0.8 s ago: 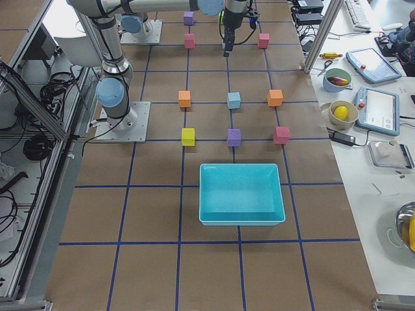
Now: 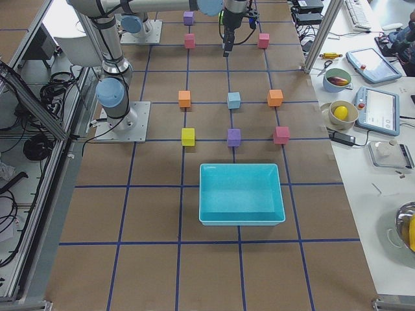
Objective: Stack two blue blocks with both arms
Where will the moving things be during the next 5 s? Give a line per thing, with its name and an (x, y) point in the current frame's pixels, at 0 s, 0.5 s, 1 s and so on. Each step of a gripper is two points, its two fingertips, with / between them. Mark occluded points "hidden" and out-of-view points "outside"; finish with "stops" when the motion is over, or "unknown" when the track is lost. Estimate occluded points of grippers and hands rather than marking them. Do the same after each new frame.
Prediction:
light blue block: (234, 100) (234, 100) (234, 100) (234, 100) (234, 100) (234, 100) (237, 91) (242, 77) (246, 67) stops
left gripper: (226, 57)/(226, 52) (226, 58)/(226, 52) (231, 68)/(232, 63) (236, 80)/(238, 75) (236, 91)/(236, 85) (235, 102)/(234, 95) (239, 96)/(237, 88) (243, 82)/(242, 74) (247, 70)/(247, 63) stops

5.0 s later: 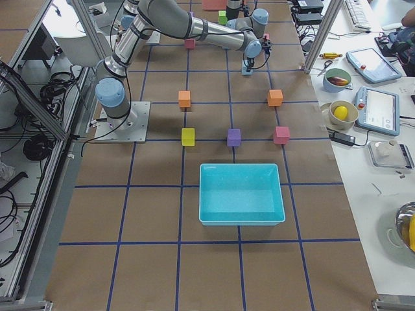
light blue block: (227, 41) (227, 41) hidden hidden (252, 38) (251, 44) (250, 51) (250, 56) stops
left gripper: (249, 71)/(247, 64) (252, 66)/(251, 59) (246, 67)/(246, 60) (240, 69)/(240, 62) (226, 70)/(227, 64) (223, 67)/(224, 61) (222, 62)/(222, 57) (222, 60)/(222, 54) stops
right gripper: (230, 40)/(229, 34) (228, 44)/(228, 38) outside outside (253, 40)/(252, 34) (253, 46)/(252, 40) (252, 53)/(252, 47) (252, 54)/(252, 48) (253, 42)/(252, 36) (254, 29)/(253, 23) (254, 19)/(254, 14)

